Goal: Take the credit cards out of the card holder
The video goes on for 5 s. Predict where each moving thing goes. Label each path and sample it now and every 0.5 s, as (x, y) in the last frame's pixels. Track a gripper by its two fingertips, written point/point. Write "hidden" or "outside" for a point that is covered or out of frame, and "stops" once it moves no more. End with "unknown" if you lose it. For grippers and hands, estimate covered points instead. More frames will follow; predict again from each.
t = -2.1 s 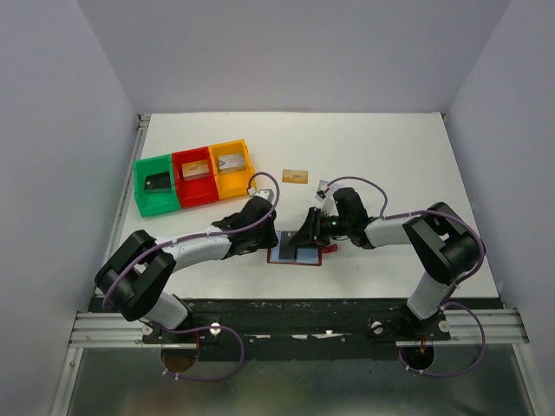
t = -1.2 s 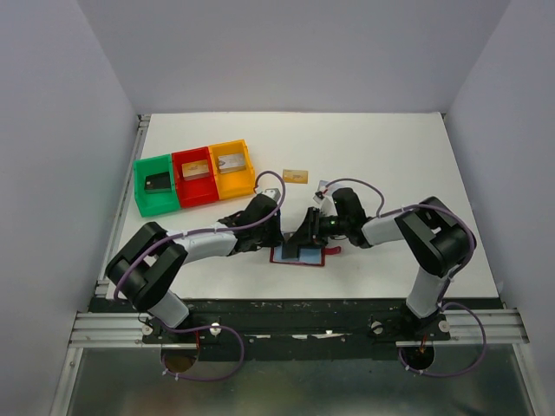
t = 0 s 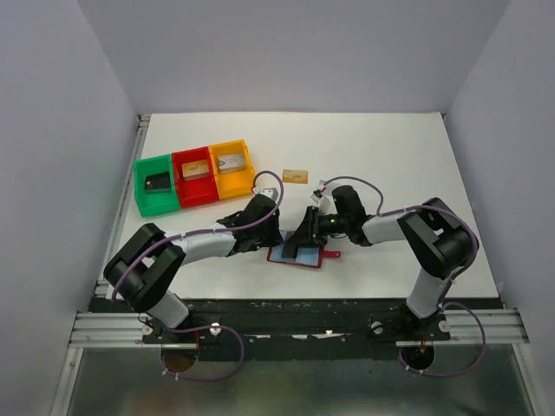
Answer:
black credit card: (291, 245) (293, 246) (294, 246) (295, 245) (296, 244) (297, 244) (303, 243) (314, 244) (321, 229) (305, 250) (298, 263)
robot's left gripper: (283, 240)/(283, 240) (283, 240)/(283, 240) (282, 241)/(282, 241) (282, 241)/(282, 241) (281, 241)/(281, 241) (281, 240)/(281, 240) (281, 240)/(281, 240) (277, 238)/(277, 238) (276, 216)/(293, 216) (284, 219)/(288, 228) (288, 234)/(288, 244)
robot's right gripper: (288, 243)/(291, 245) (292, 242)/(296, 244) (296, 243)/(299, 245) (299, 244)/(300, 245) (301, 244)/(302, 244) (304, 244)/(304, 244) (311, 241)/(311, 241) (321, 242)/(321, 242) (328, 230)/(328, 230) (312, 251)/(312, 251) (305, 263)/(305, 263)

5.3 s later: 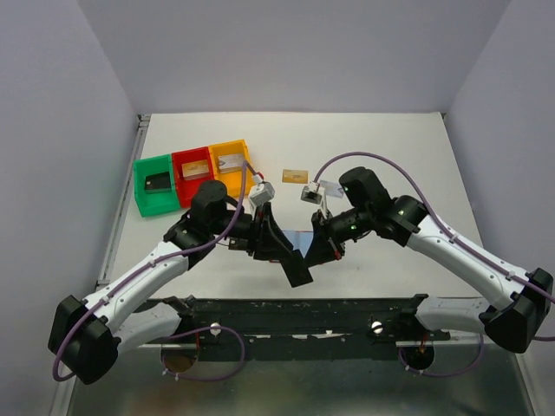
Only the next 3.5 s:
black credit card: (296, 269) (281, 258) (266, 247) (249, 250) (245, 256) (247, 259) stops
robot's left gripper: (294, 248)/(293, 256) (295, 259)/(295, 259) (270, 236)/(270, 236) (245, 247)/(245, 247) (240, 250)/(240, 250) (237, 255)/(238, 254) (224, 254)/(236, 247) (209, 236)/(232, 223)
robot's right gripper: (304, 265)/(304, 265) (304, 265)/(304, 264) (310, 248)/(320, 240) (311, 252)/(321, 245) (309, 252)/(320, 246) (307, 252)/(318, 246) (308, 251)/(319, 246) (340, 231)/(358, 228)

